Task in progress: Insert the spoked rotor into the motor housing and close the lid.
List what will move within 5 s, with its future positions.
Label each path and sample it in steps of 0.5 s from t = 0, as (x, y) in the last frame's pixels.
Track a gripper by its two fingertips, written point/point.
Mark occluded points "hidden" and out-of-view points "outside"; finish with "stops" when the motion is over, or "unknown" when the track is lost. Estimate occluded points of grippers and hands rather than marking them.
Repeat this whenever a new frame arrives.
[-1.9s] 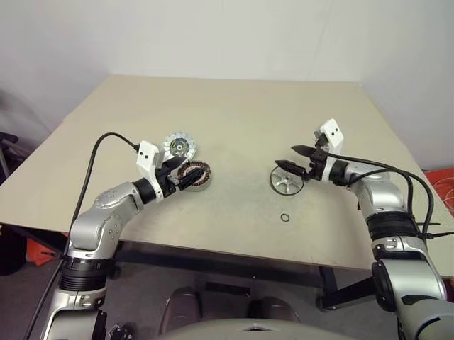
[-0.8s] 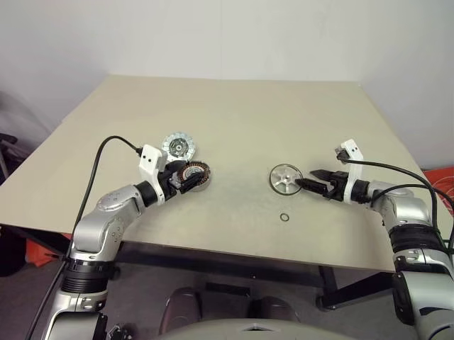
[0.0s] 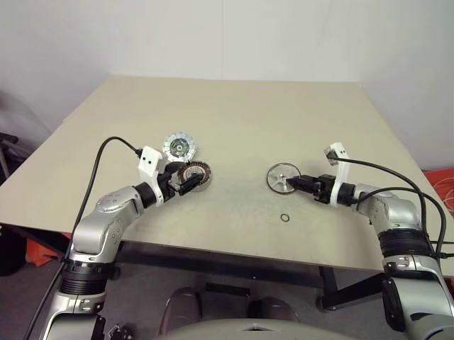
spoked metal rotor: (284, 178) (277, 178) (248, 168) (233, 167) (235, 167) (233, 168) (234, 167) (239, 168) (236, 171) stops
left gripper: (204, 175)/(185, 163) (203, 176)/(184, 163) (203, 176)/(184, 164) (204, 179)/(183, 165) (205, 180)/(185, 166) (204, 183)/(183, 168) (203, 184)/(182, 169) stops
right gripper: (286, 181)/(292, 178) (281, 175)/(286, 173) (253, 164)/(258, 163) (238, 163)/(242, 162) (241, 160)/(245, 158) (261, 185)/(268, 177) (273, 210)/(280, 197) (277, 222)/(284, 207) (279, 225)/(285, 208) (284, 225)/(288, 210) (285, 216)/(287, 212)

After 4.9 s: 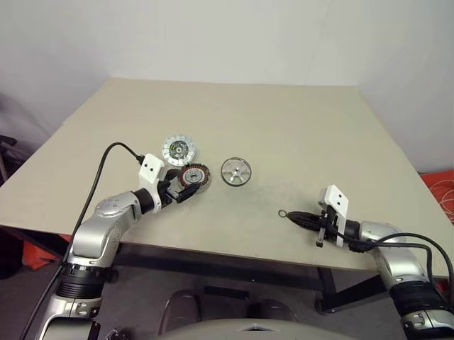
small black ring washer: (282, 213) (282, 213) (282, 213) (282, 213) (279, 213) (276, 213) (271, 209) (268, 206) stops
left gripper: (200, 184)/(181, 169) (200, 184)/(180, 170) (200, 184)/(180, 170) (199, 184)/(179, 169) (200, 185)/(179, 170) (201, 185)/(179, 171) (202, 187)/(181, 174) (203, 190)/(183, 177) stops
right gripper: (287, 215)/(287, 213) (279, 217)/(284, 205) (279, 216)/(284, 203) (279, 215)/(284, 201) (276, 215)/(282, 202) (273, 215)/(279, 202) (269, 211)/(275, 198) (265, 211)/(270, 198) stops

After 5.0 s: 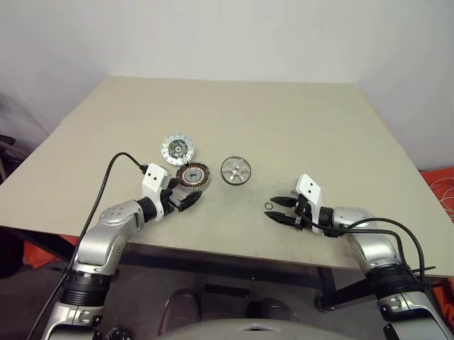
small black ring washer: (268, 206) (268, 202) (248, 191) (229, 180) (214, 170) (219, 170) (220, 170) (225, 168) (252, 183) (258, 190) (261, 195)
left gripper: (202, 191)/(182, 178) (201, 191)/(181, 178) (196, 186)/(175, 174) (190, 181)/(169, 171) (185, 174)/(162, 168) (187, 168)/(161, 166) (191, 163)/(167, 161) (192, 156)/(167, 152) (192, 164)/(167, 161) (192, 170)/(168, 166) (192, 171)/(168, 168)
right gripper: (264, 212)/(270, 199) (266, 205)/(269, 198) (246, 194)/(249, 187) (226, 182)/(229, 176) (211, 173)/(214, 167) (216, 173)/(219, 167) (217, 173)/(221, 167) (222, 171)/(226, 165) (249, 185)/(253, 179) (255, 193)/(259, 186) (254, 203)/(263, 187)

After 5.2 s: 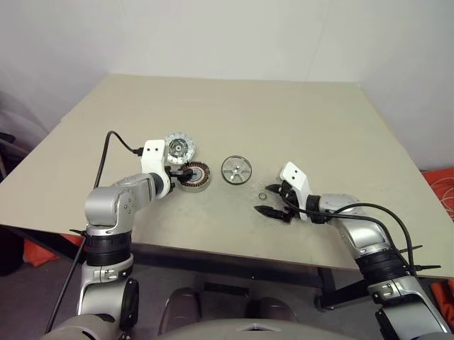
motor housing with copper coils: (193, 177) (193, 177) (194, 177) (194, 176) (194, 176) (194, 176) (194, 176) (199, 176) (201, 176) stops
silver motor lid with circuit board: (178, 148) (178, 148) (179, 148) (179, 148) (179, 148) (179, 148) (179, 148) (184, 147) (187, 146) stops
left gripper: (192, 171)/(168, 168) (204, 155)/(178, 147) (187, 136)/(162, 139) (208, 130)/(182, 123) (185, 149)/(194, 132) (179, 163)/(196, 141) (178, 179)/(194, 154) (179, 192)/(201, 168) (176, 193)/(199, 170) (186, 196)/(209, 174) (186, 196)/(209, 174)
right gripper: (253, 207)/(265, 187) (249, 205)/(260, 184) (246, 203)/(258, 182) (244, 201)/(257, 180) (243, 201)/(256, 180) (242, 201)/(256, 180) (241, 200)/(255, 179) (244, 200)/(257, 179) (243, 200)/(256, 179) (240, 198)/(255, 178) (244, 196)/(258, 176)

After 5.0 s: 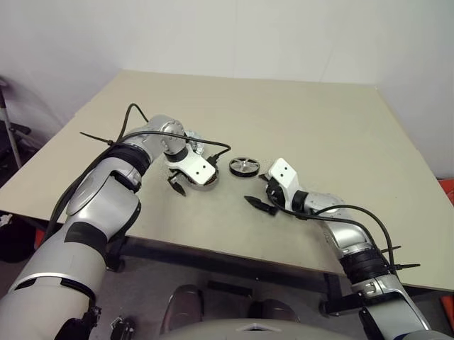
motor housing with copper coils: (203, 176) (203, 176) (203, 176) (203, 176) (203, 176) (203, 176) (203, 176) (204, 176) (228, 186) (231, 192) (234, 193)
silver motor lid with circuit board: (189, 146) (189, 146) (189, 146) (189, 146) (189, 146) (189, 146) (189, 146) (189, 146) (215, 154) (219, 159) (218, 160)
left gripper: (186, 196)/(209, 174) (191, 194)/(209, 174) (191, 194)/(209, 174) (190, 193)/(208, 173) (190, 191)/(208, 172) (191, 194)/(209, 173) (191, 193)/(210, 173) (194, 191)/(210, 173) (217, 200)/(233, 182) (219, 205)/(236, 186) (221, 209)/(241, 187)
right gripper: (244, 196)/(258, 176) (242, 193)/(257, 172) (242, 192)/(257, 172) (241, 192)/(256, 171) (242, 191)/(256, 171) (241, 191)/(256, 171) (240, 190)/(255, 170) (240, 190)/(255, 170) (246, 183)/(262, 162) stops

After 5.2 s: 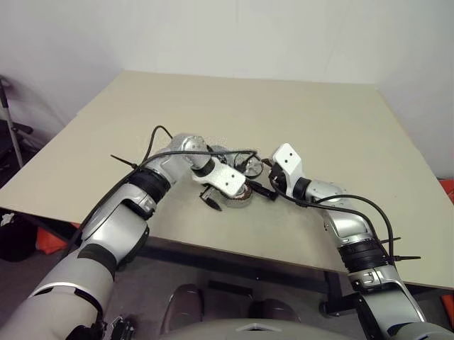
small black ring washer: hidden hidden (265, 196) (264, 196) (263, 196) (262, 196) (263, 196) (260, 187) (248, 179) (235, 185) (231, 186)
left gripper: (221, 210)/(243, 187) (232, 187)/(227, 161) (193, 176)/(176, 160) (188, 182)/(168, 169) (191, 189)/(172, 176) (190, 189)/(170, 176) stops
right gripper: (245, 181)/(261, 160) (248, 182)/(264, 161) (265, 193)/(281, 174) (262, 195)/(278, 178) (257, 197)/(272, 181) (257, 201)/(270, 185) (257, 199)/(267, 188) (257, 189)/(262, 183) (244, 180)/(249, 174) (231, 186)/(236, 180) (227, 188)/(231, 181)

